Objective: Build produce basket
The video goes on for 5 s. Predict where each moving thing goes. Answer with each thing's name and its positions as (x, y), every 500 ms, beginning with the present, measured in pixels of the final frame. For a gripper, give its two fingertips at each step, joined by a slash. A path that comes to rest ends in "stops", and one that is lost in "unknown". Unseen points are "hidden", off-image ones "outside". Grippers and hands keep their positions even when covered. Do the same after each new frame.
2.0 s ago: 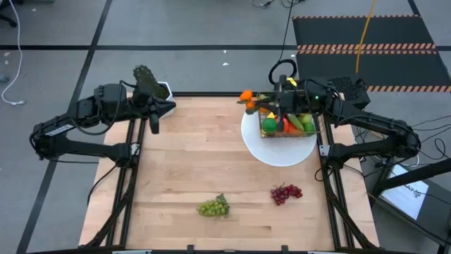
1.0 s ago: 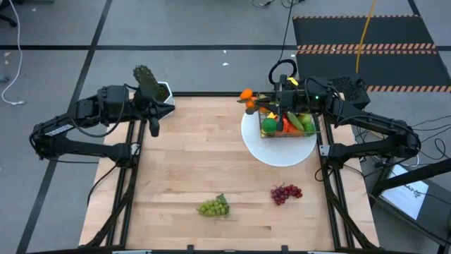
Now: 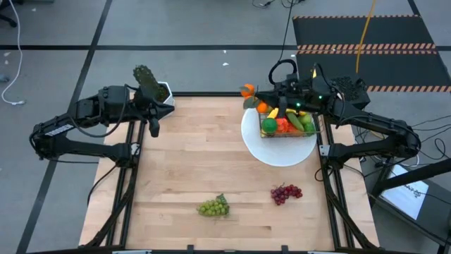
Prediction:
orange tangerines with leaves: (254, 99) (254, 97) (270, 96) (295, 94) (304, 106) (306, 114) (304, 119) (304, 117) (307, 119) hidden hidden
robot's left gripper: (175, 108)/(175, 109) (175, 108)/(175, 109) (177, 108)/(178, 109) (190, 112)/(190, 113) (193, 110)/(193, 111) (193, 109)/(194, 110) (198, 112)/(199, 113) (200, 127)/(201, 128) (204, 151)/(205, 152) (212, 204)/(213, 212) (213, 231)/(214, 237)
robot's right gripper: (256, 93)/(256, 93) (257, 91)/(257, 91) (272, 90)/(272, 90) (295, 88)/(295, 88) (303, 102)/(303, 102) (315, 110)/(315, 110) (304, 112)/(310, 112) (290, 112)/(303, 113) (286, 114)/(295, 112) (285, 133)/(291, 127) (282, 131)/(287, 124)

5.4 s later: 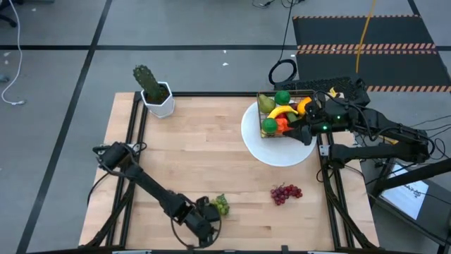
green grape bunch: (214, 207) (215, 198) (217, 194) (225, 180) (238, 149) (219, 131) (216, 105) (219, 95) (210, 101) (209, 105) (219, 100)
robot's left gripper: (216, 220)/(217, 231) (215, 207)/(217, 218) (218, 205)/(219, 209) (225, 196)/(225, 196) (227, 152)/(227, 152) (220, 118)/(220, 118) (216, 99)/(216, 99) (213, 91)/(213, 91) (211, 87)/(211, 87) (211, 87)/(211, 88) (214, 92)/(214, 92)
robot's right gripper: (283, 133)/(287, 126) (283, 133)/(287, 126) (283, 133)/(287, 126) (283, 134)/(286, 127) (282, 133)/(286, 126) (282, 132)/(285, 124) (279, 125)/(281, 116) (274, 124)/(277, 116) (266, 120)/(269, 113) (263, 119)/(266, 112) (265, 116)/(267, 108)

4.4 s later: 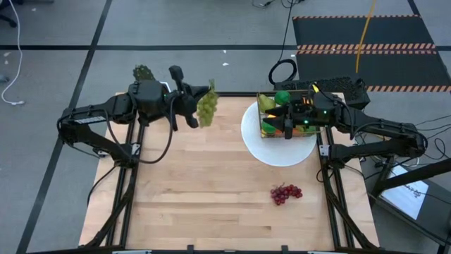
green grape bunch: (206, 106) (218, 101) (225, 96) (237, 108) (261, 97) (271, 82) (272, 98) (270, 101) (270, 104) stops
robot's left gripper: (211, 87)/(211, 87) (214, 92)/(214, 92) (222, 90)/(222, 90) (244, 84)/(244, 84) (267, 77)/(267, 77) (278, 76)/(278, 76) (282, 81)/(282, 81) (278, 88)/(278, 89) (277, 91)/(278, 93) (277, 86)/(281, 92) (262, 75)/(265, 79)
robot's right gripper: (263, 119)/(265, 112) (264, 116)/(266, 109) (275, 109)/(277, 100) (292, 105)/(294, 96) (295, 103)/(297, 96) (299, 91)/(303, 84) (300, 88)/(304, 82) (300, 89)/(304, 82) (300, 89)/(304, 82) (298, 91)/(302, 85) (295, 98)/(298, 94)

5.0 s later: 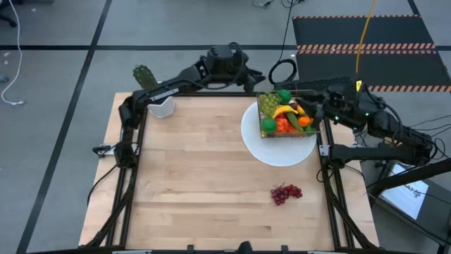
robot's left gripper: (262, 75)/(265, 79) (255, 111)/(257, 113) (251, 169)/(252, 170) (251, 183)/(251, 183) (238, 185)/(238, 185) (218, 167)/(218, 167) (215, 164)/(215, 164) (208, 166)/(208, 166) (207, 161)/(207, 162) (207, 165)/(208, 166) (212, 168)/(212, 169)
robot's right gripper: (295, 98)/(298, 94) (291, 128)/(290, 124) (294, 147)/(293, 142) (284, 168)/(286, 164) (291, 202)/(294, 199) (295, 200)/(295, 200) (289, 178)/(289, 178) (285, 191)/(285, 191) (279, 208)/(283, 206) (279, 208)/(285, 204) (286, 202)/(290, 195)

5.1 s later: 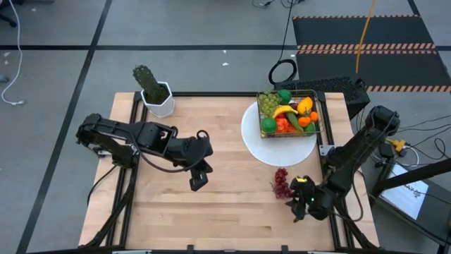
red grape bunch: (283, 185) (283, 185) (283, 185) (282, 184) (279, 179) (278, 178) (278, 179) (278, 181) (276, 185) (275, 166) (291, 143)
robot's left gripper: (212, 170)/(212, 171) (210, 173)/(211, 174) (211, 172)/(211, 173) (211, 171)/(211, 172) (211, 171)/(211, 172) (211, 170)/(212, 171) (211, 170)/(212, 171) (212, 167)/(213, 168) (213, 165)/(213, 166) (213, 163)/(213, 164) (214, 158)/(214, 159)
robot's right gripper: (286, 204)/(289, 197) (286, 208)/(288, 199) (287, 208)/(289, 199) (286, 203)/(288, 195) (283, 197)/(286, 189) (282, 191)/(283, 187) (282, 189)/(282, 189) (281, 192)/(281, 192) (279, 189)/(279, 189) (277, 171)/(277, 171) (303, 140)/(303, 140)

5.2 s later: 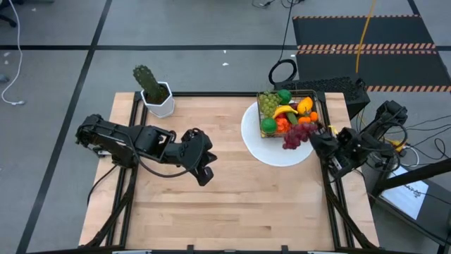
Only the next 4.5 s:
red grape bunch: (300, 135) (319, 122) (330, 119) (335, 130) (335, 138) (329, 137) (323, 135) (315, 127) (308, 114) (313, 99)
robot's left gripper: (216, 157)/(216, 158) (220, 155)/(221, 156) (220, 155)/(221, 156) (219, 161)/(219, 162) (219, 162)/(219, 163) (219, 162)/(219, 163) (219, 161)/(219, 162) (219, 160)/(219, 161) (216, 159)/(216, 160) (203, 139)/(204, 140)
robot's right gripper: (309, 135)/(309, 135) (328, 124)/(328, 124) (341, 124)/(341, 124) (350, 134)/(350, 134) (347, 144)/(347, 144) (348, 141)/(348, 141) (333, 135)/(333, 135) (330, 124)/(330, 124) (313, 112)/(313, 112) (316, 92)/(316, 92)

